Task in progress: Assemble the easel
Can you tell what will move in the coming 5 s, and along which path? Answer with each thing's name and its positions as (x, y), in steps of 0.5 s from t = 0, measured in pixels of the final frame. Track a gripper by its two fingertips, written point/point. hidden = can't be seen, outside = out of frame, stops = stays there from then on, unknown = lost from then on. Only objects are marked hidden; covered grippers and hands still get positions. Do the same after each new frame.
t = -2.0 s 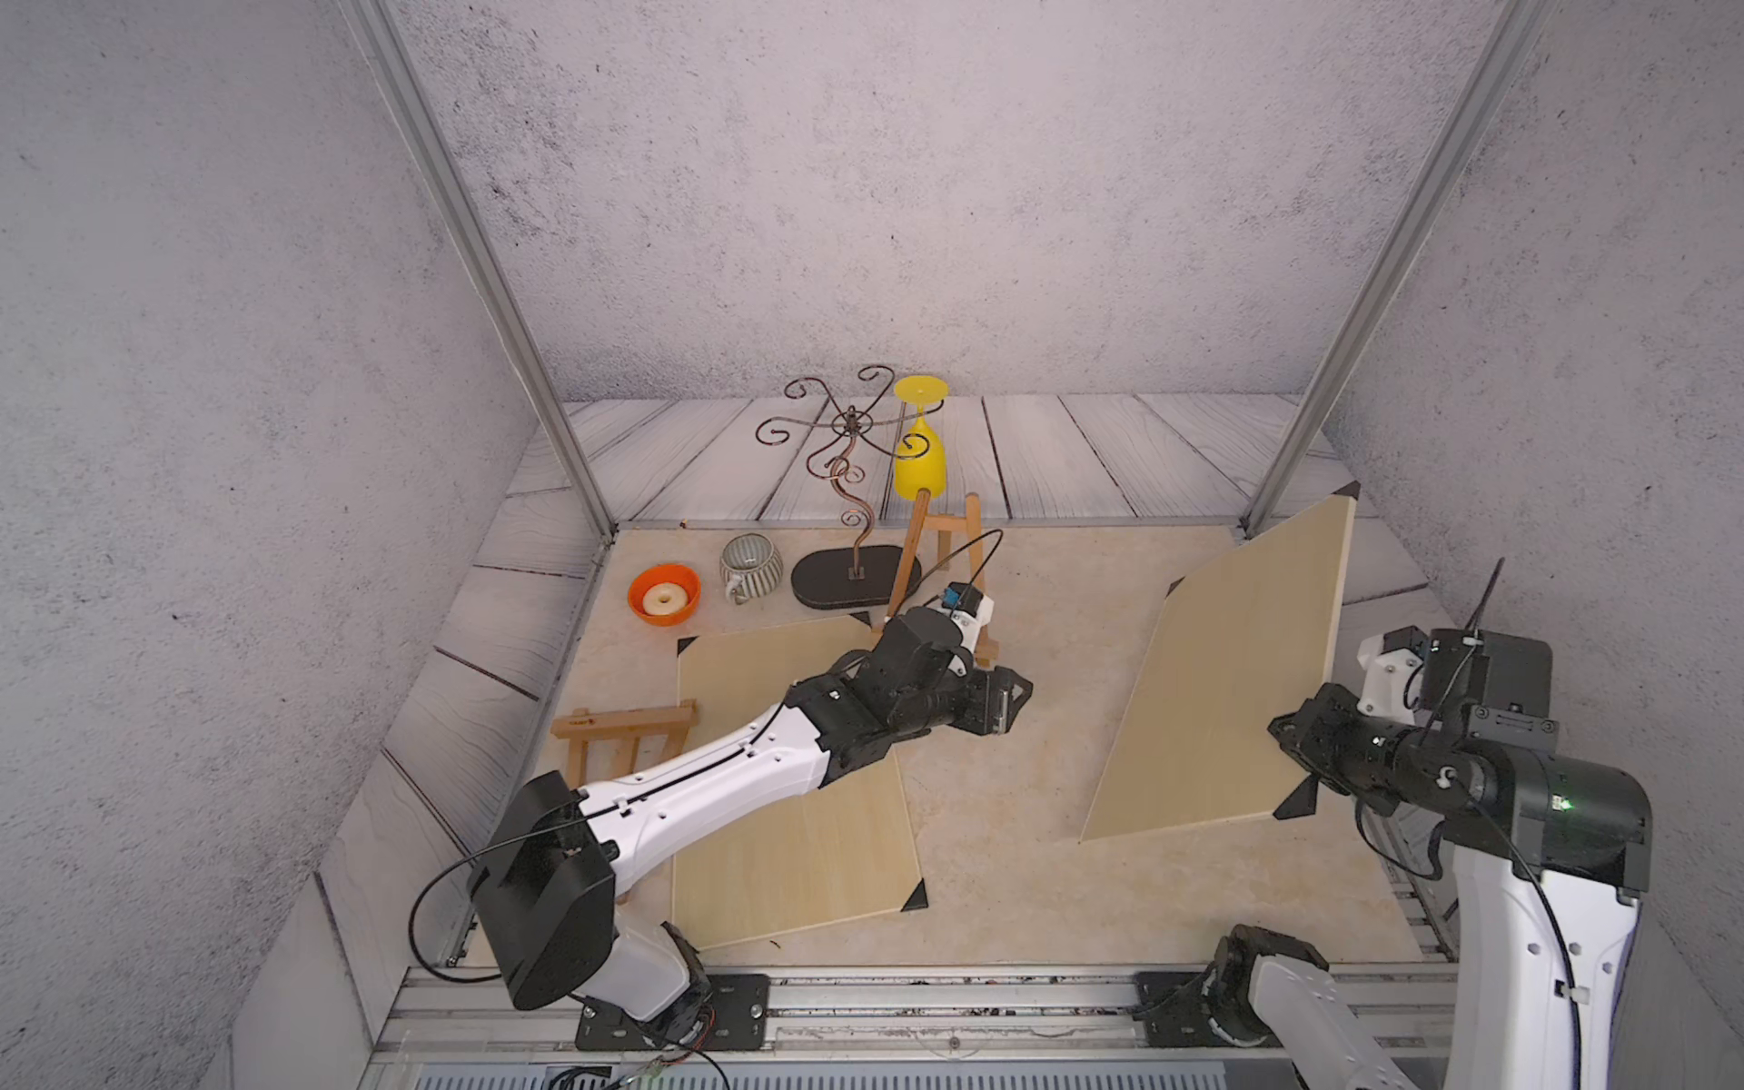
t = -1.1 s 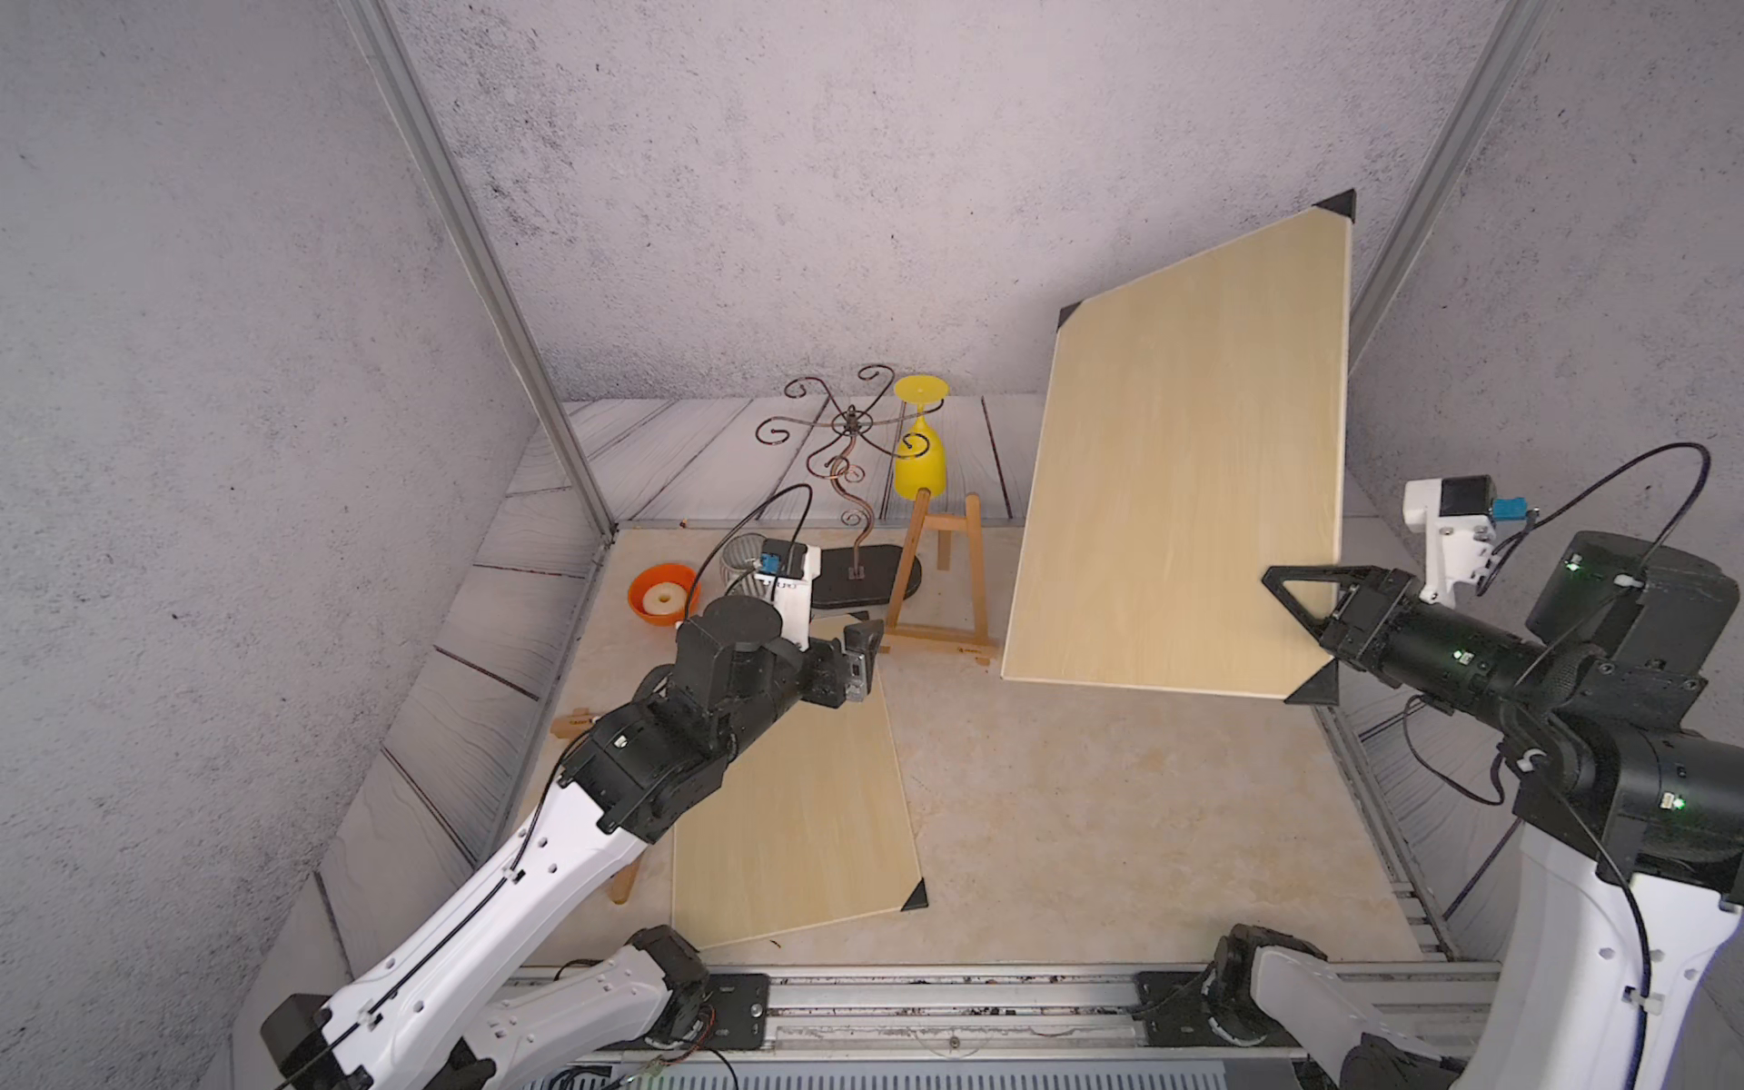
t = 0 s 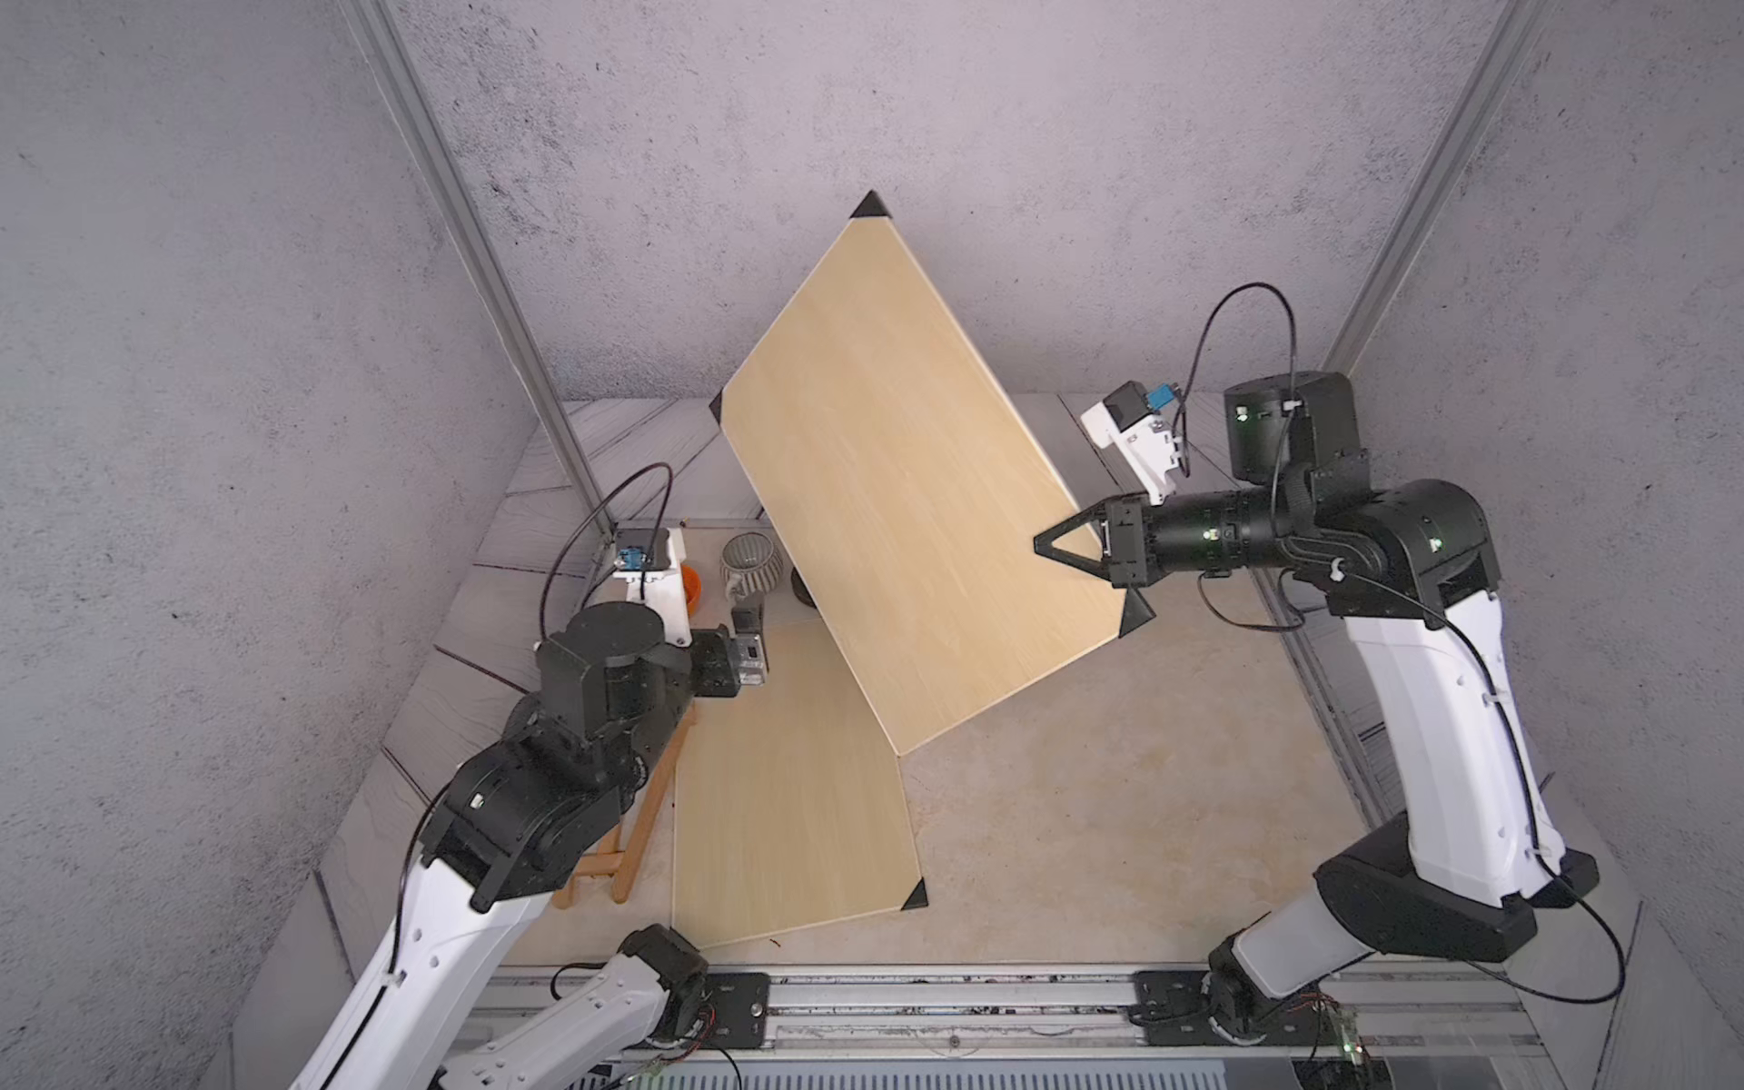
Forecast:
plywood board with black corners: (916, 488) (935, 528) (954, 567) (959, 582) (955, 580) (951, 578) (946, 572) (940, 567) (943, 567) (951, 573) (963, 585)
robot's left gripper: (666, 598)/(759, 598) (660, 594)/(755, 597) (697, 580)/(787, 588) (721, 564)/(808, 569) (734, 553)/(818, 553) (733, 552)/(816, 550) (732, 553)/(813, 549) (736, 558)/(815, 554) (734, 562)/(814, 556) (725, 561)/(803, 552) (720, 558)/(797, 547)
robot's right gripper: (1037, 544)/(1042, 543) (1048, 635)/(1051, 629) (1068, 604)/(1070, 597) (1063, 579)/(1064, 572) (1066, 567)/(1067, 560) (1053, 565)/(1054, 558) (1047, 556)/(1047, 549) (1042, 557)/(1042, 550) (1044, 559)/(1044, 553) (1051, 570)/(1051, 564) (1063, 578)/(1064, 572)

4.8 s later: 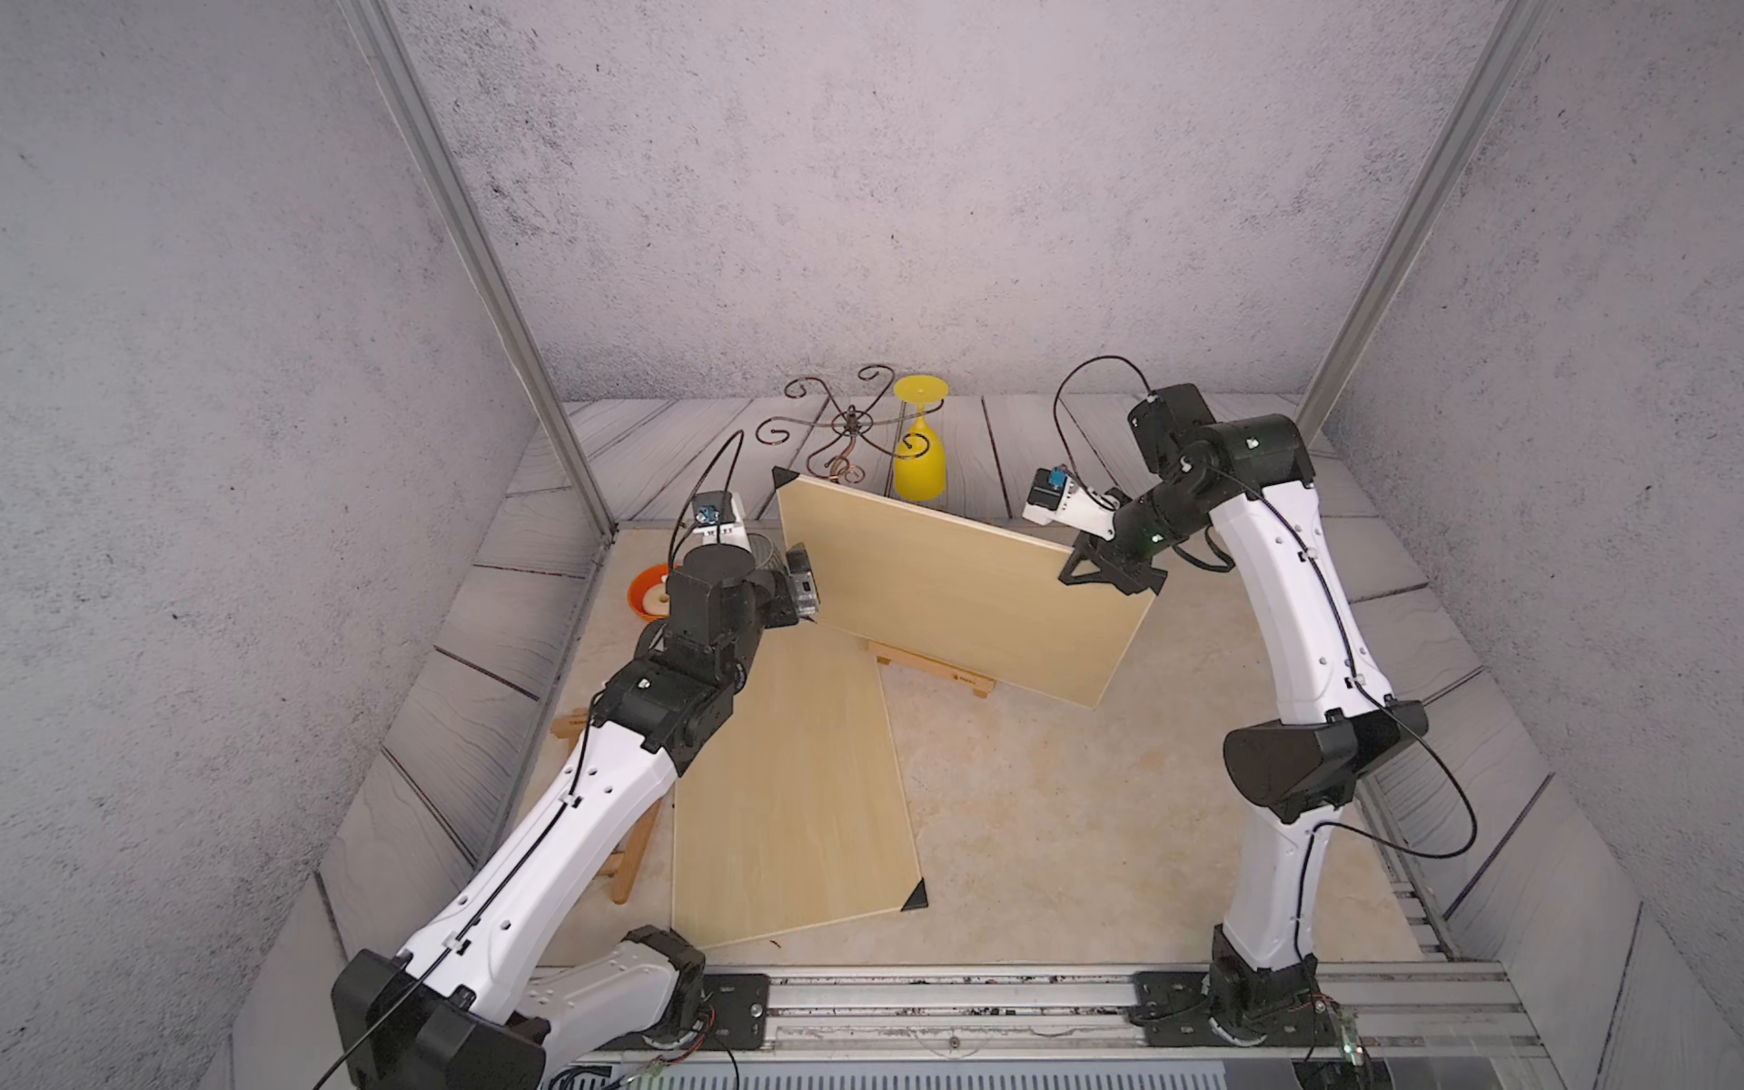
robot's left gripper: (722, 559)/(800, 548) (720, 558)/(797, 546) (722, 561)/(797, 549) (723, 562)/(798, 550) (724, 562)/(798, 550) (722, 563)/(797, 550) (723, 565)/(797, 553) (733, 570)/(803, 557) (770, 593)/(831, 584) (821, 619)/(873, 615) (846, 642)/(892, 639)
robot's right gripper: (1062, 578)/(1063, 572) (1063, 574)/(1065, 569) (1056, 570)/(1058, 566) (1044, 564)/(1050, 551) (1041, 550)/(1049, 536) (1048, 538)/(1057, 522) (1042, 539)/(1058, 512) (1037, 540)/(1063, 503) (1038, 538)/(1069, 496) (1037, 534)/(1078, 486) (1055, 524)/(1104, 475)

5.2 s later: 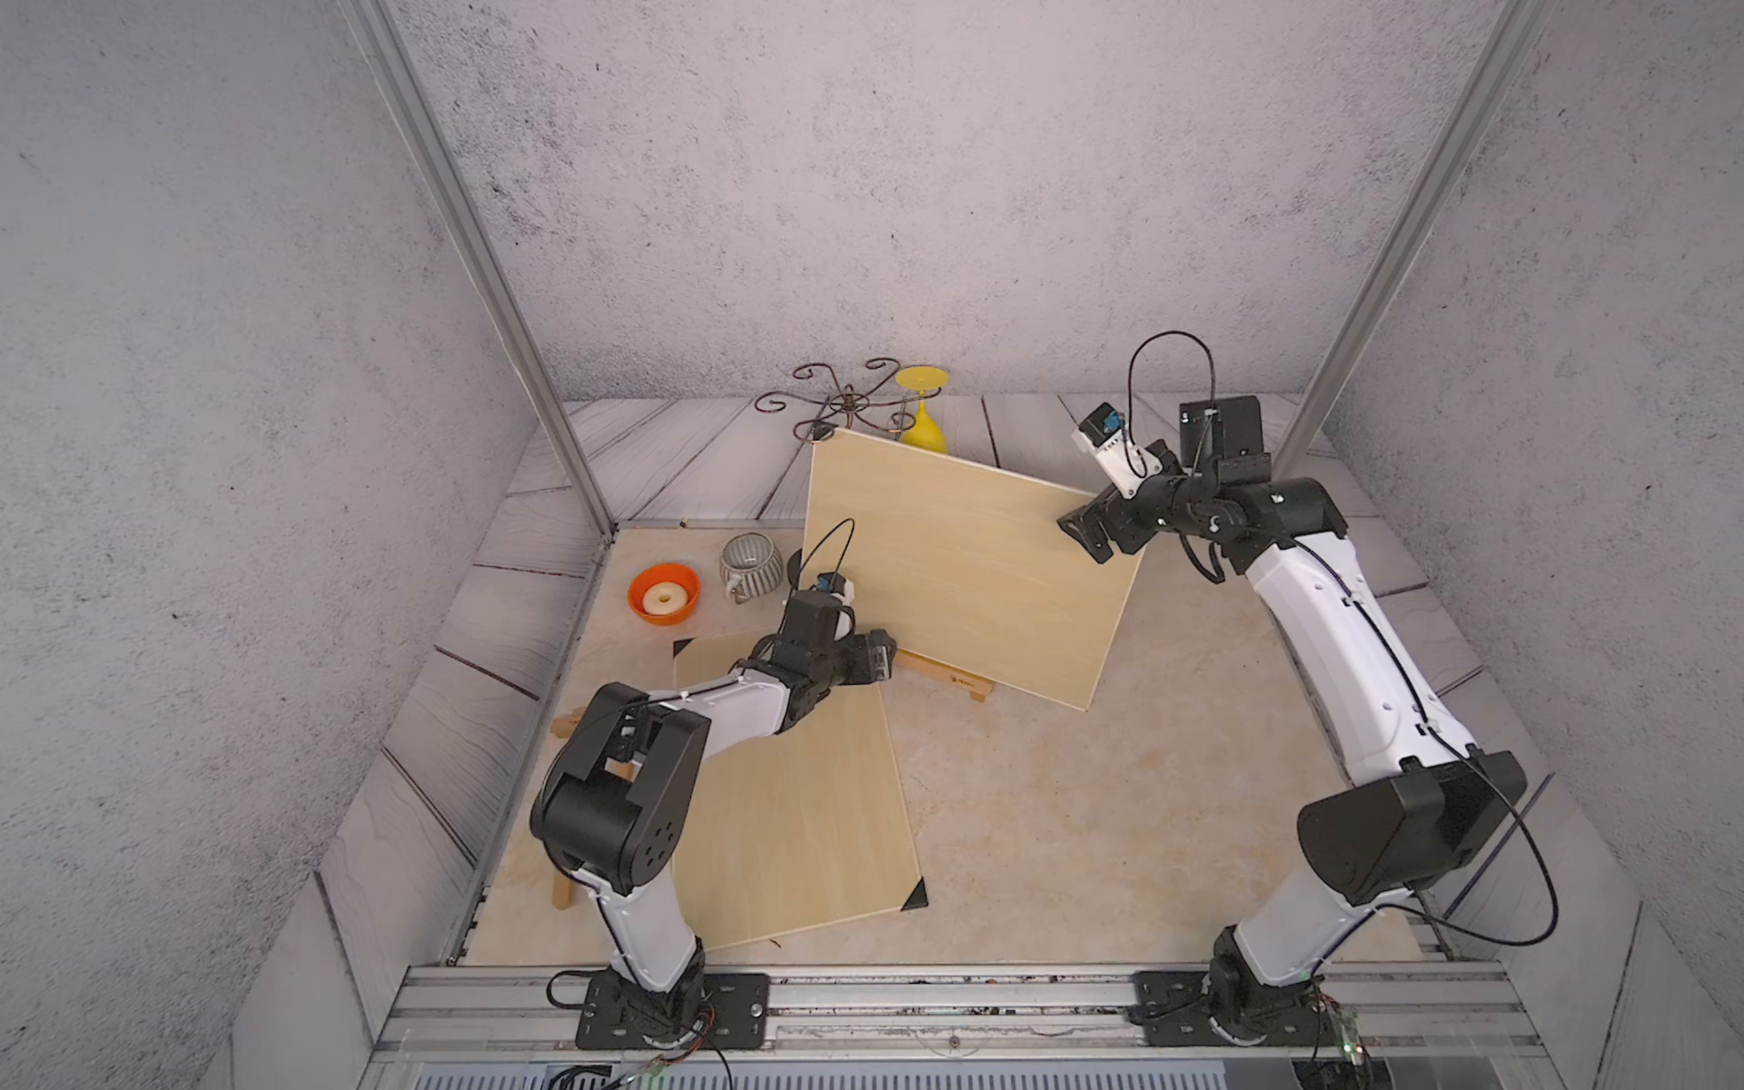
plywood board with black corners: (970, 567) (970, 567) (970, 567) (1001, 563) stops
small wooden easel: (951, 594) (951, 594) (951, 594) (995, 599) stops
robot's left gripper: (850, 648)/(896, 645) (864, 648)/(908, 646) (875, 645)/(917, 645) (935, 672)/(976, 680) (945, 675)/(987, 683) (919, 689)/(963, 698) (727, 673)/(784, 649) (646, 716)/(691, 667) (651, 724)/(683, 677) (652, 727)/(676, 689) (662, 723)/(676, 695)
robot's right gripper: (1060, 523)/(1114, 475) (1070, 514)/(1132, 469) (1065, 519)/(1127, 478) (1065, 525)/(1126, 484) (1065, 526)/(1127, 486) (1051, 529)/(1114, 510) (978, 637)/(1036, 625) (913, 732)/(969, 702) (898, 739)/(954, 708) stops

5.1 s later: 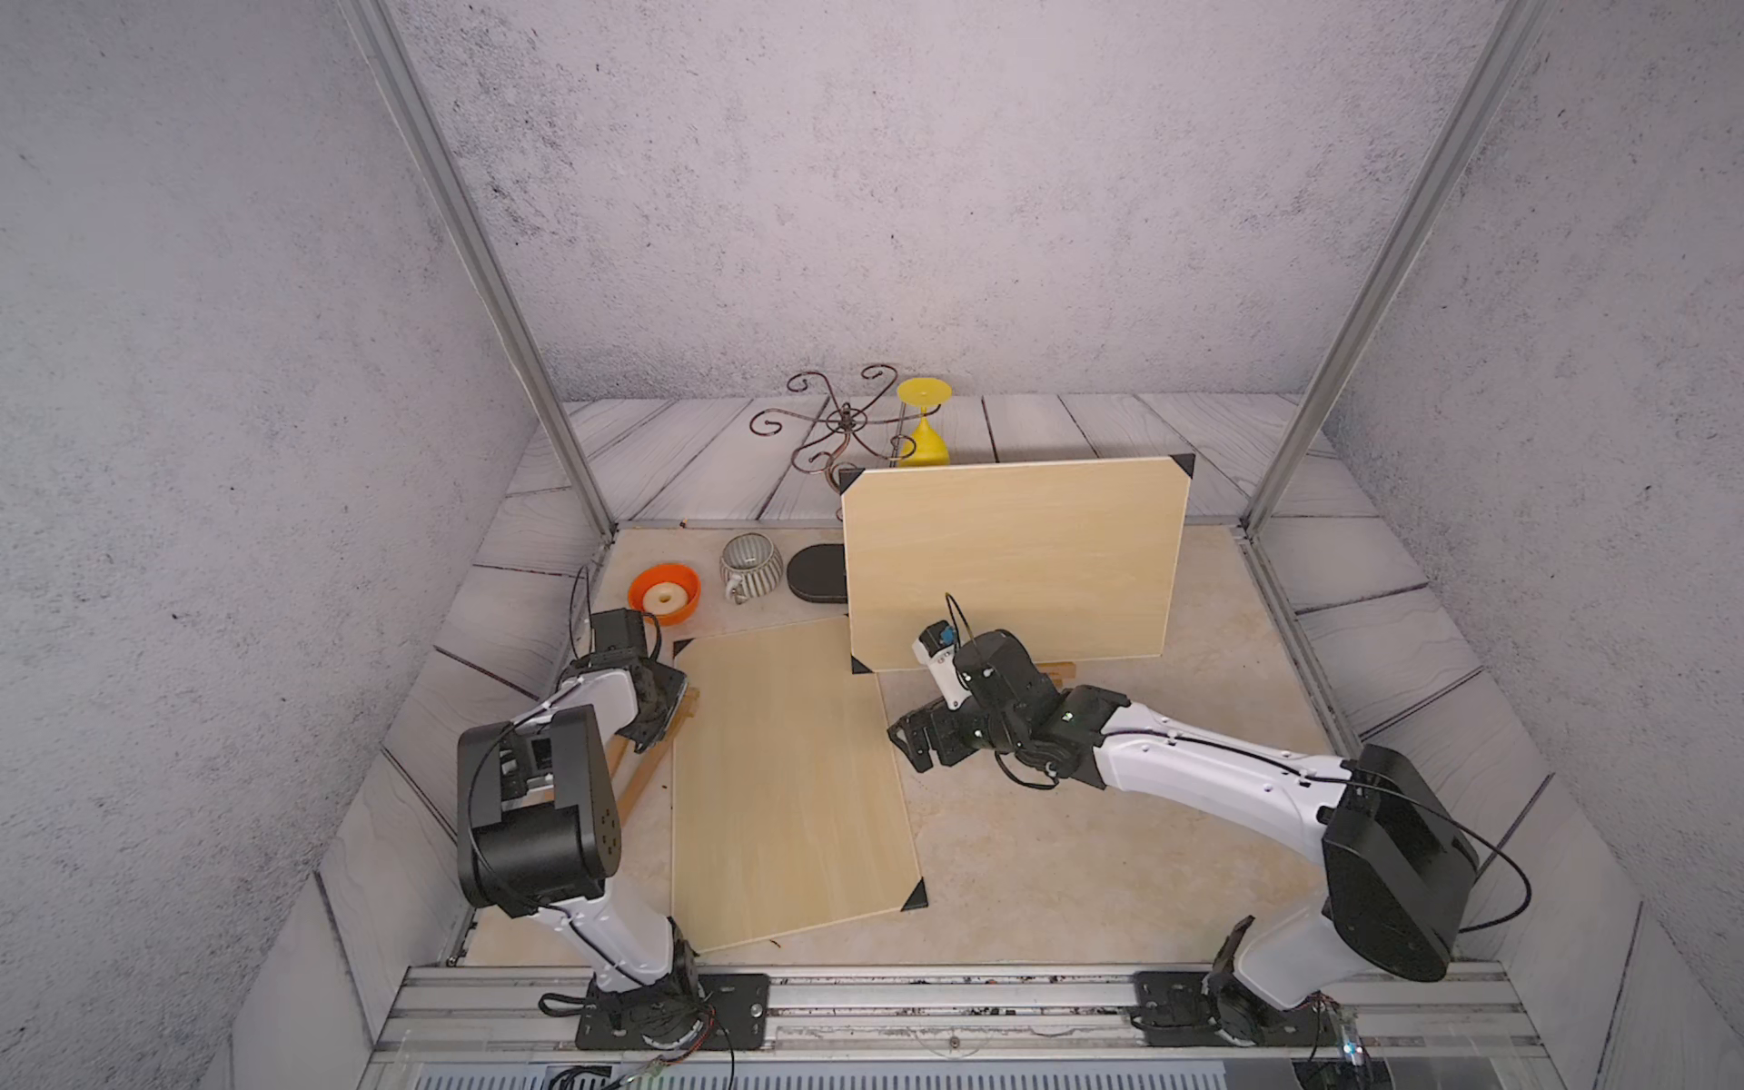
small wooden easel: (602, 763) (601, 759) (606, 767) (617, 727) (700, 683) (850, 662) (905, 669) (913, 683) (907, 692) (896, 685) (910, 674)
robot's left gripper: (663, 720)/(675, 695) (671, 723)/(682, 702) (679, 741)/(692, 724) (685, 722)/(698, 711) (745, 702)/(761, 700) (891, 742)/(904, 757) (906, 746)/(918, 764) (901, 788)/(909, 809) (892, 787)/(900, 809) stops
robot's right gripper: (892, 732)/(949, 702) (896, 734)/(953, 705) (901, 733)/(959, 705) (923, 733)/(982, 704) (978, 752)/(1037, 721) (990, 739)/(1051, 711) (1012, 702)/(1076, 684) (1023, 668)/(1088, 660) (1009, 682)/(1067, 668) (1004, 691)/(1066, 675) (1014, 700)/(1075, 680)

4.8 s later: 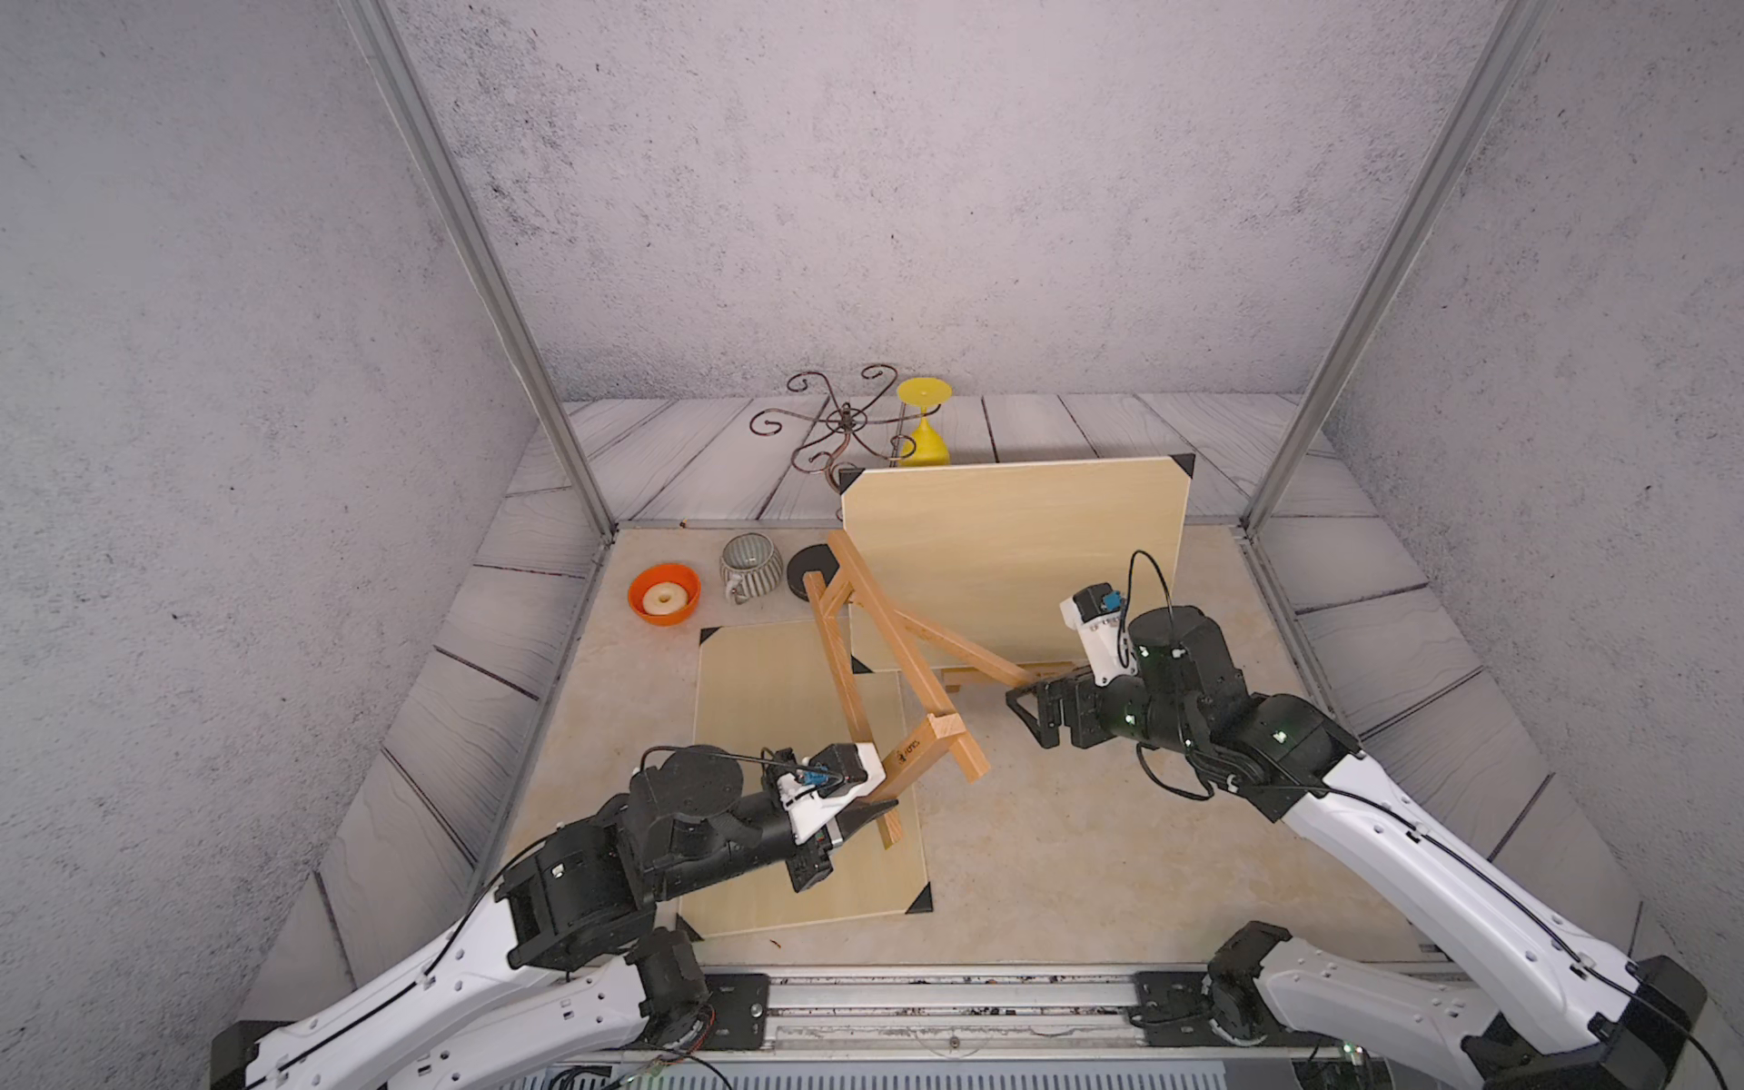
small wooden easel: (899, 681) (925, 665) (938, 663) (948, 665) (948, 663) (971, 680) (1030, 717) (1043, 739) (1046, 741) (1042, 741) (1011, 737)
robot's left gripper: (887, 780)/(895, 802) (902, 758)/(910, 778) (917, 757)/(924, 777) (925, 755)/(931, 775) (923, 750)/(930, 769) (917, 737)/(937, 786) (913, 690)/(965, 736) (947, 693)/(999, 707) (981, 689)/(1009, 695) (997, 684)/(1010, 687) (968, 680)/(982, 684)
robot's right gripper: (1012, 695)/(1074, 676) (1057, 672)/(1116, 651) (986, 665)/(1034, 651) (934, 656)/(967, 644) (946, 647)/(955, 644) (965, 660)/(974, 657) (1042, 704)/(1051, 698) (1056, 728)/(1065, 723) (1056, 733)/(1064, 727) (1052, 734)/(1060, 729) (1064, 736)/(1108, 719)

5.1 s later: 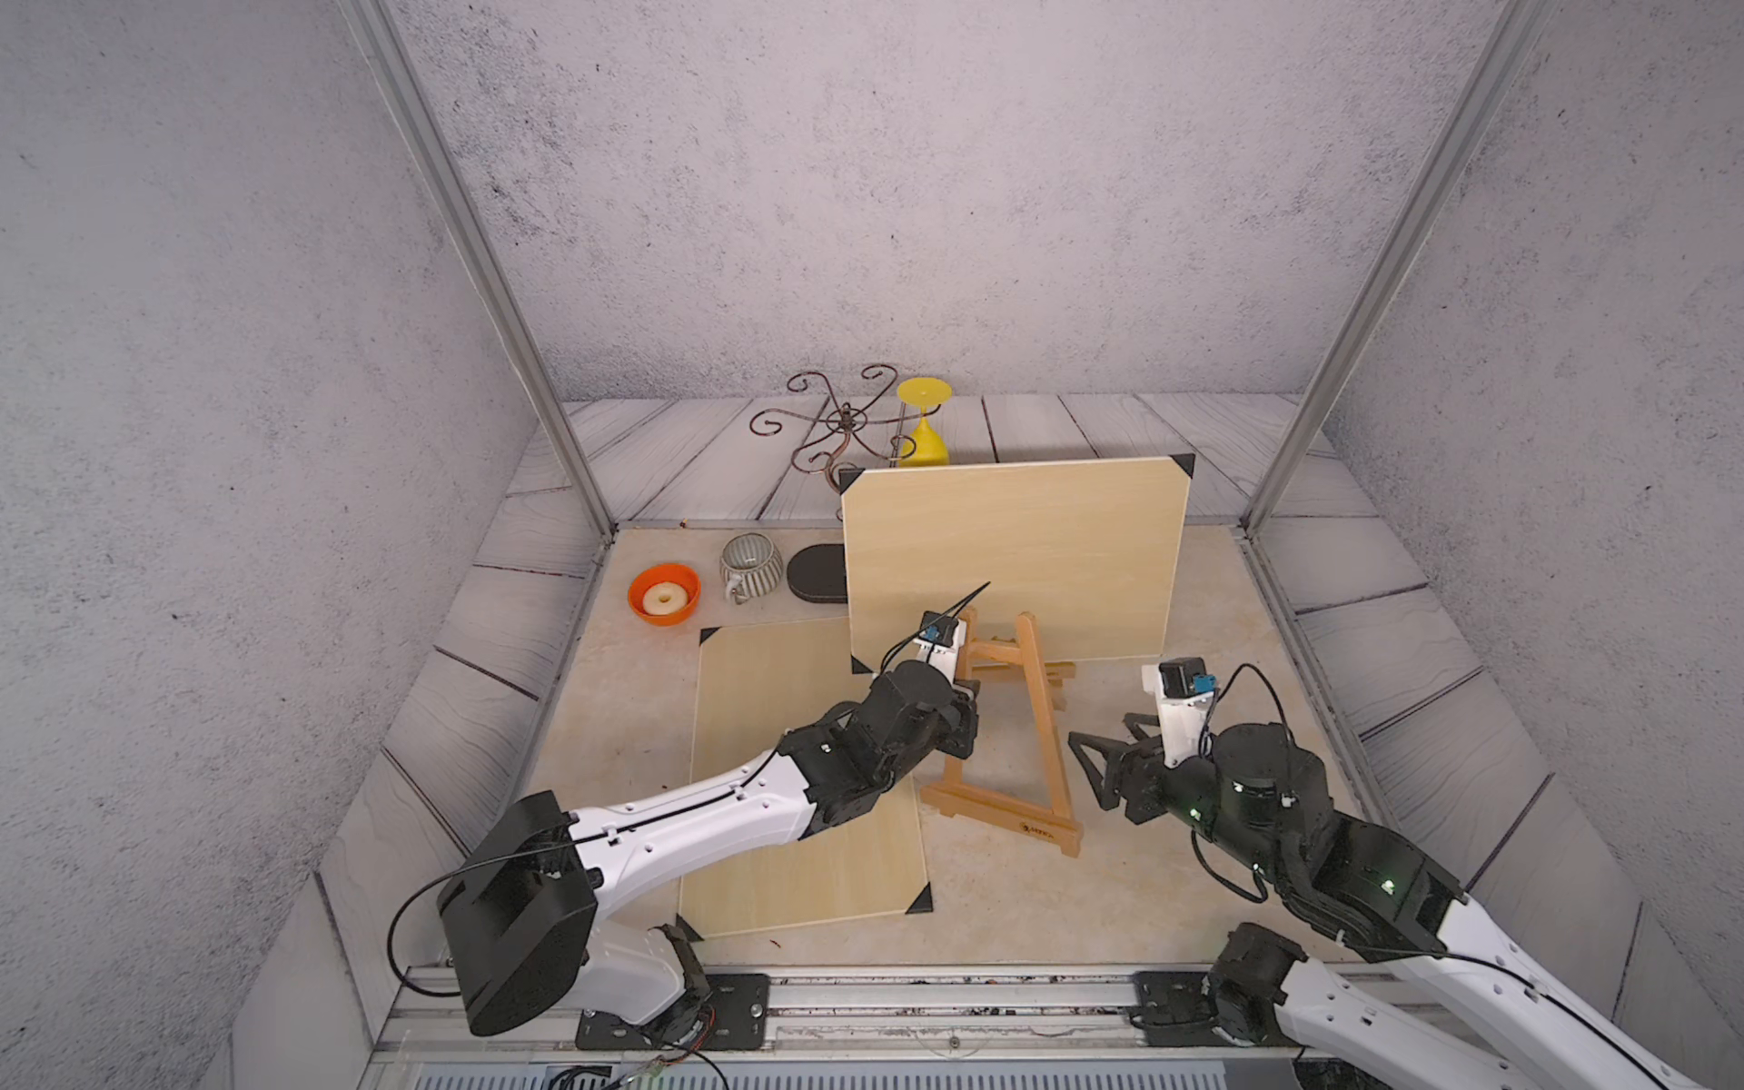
small wooden easel: (1006, 736) (1018, 717) (1069, 739) (1088, 737) stops
robot's left gripper: (962, 679)/(976, 683) (978, 665)/(993, 671) (1050, 684)/(1062, 693) (1072, 671)/(1083, 681) (1065, 663)/(1094, 690) (1007, 659)/(1050, 692) (845, 671)/(900, 678) (703, 755)/(763, 726) (670, 822)/(728, 774) (681, 832)/(736, 782) (697, 819)/(750, 770)
robot's right gripper: (1073, 735)/(1125, 719) (1133, 705)/(1207, 702) (1149, 695)/(1220, 693) (1155, 687)/(1224, 686) (1149, 680)/(1215, 678) (1141, 686)/(1208, 682) (1037, 756)/(1104, 749) (955, 781)/(1018, 778) (905, 780)/(968, 776) (881, 779)/(944, 775) (870, 778)/(933, 774)

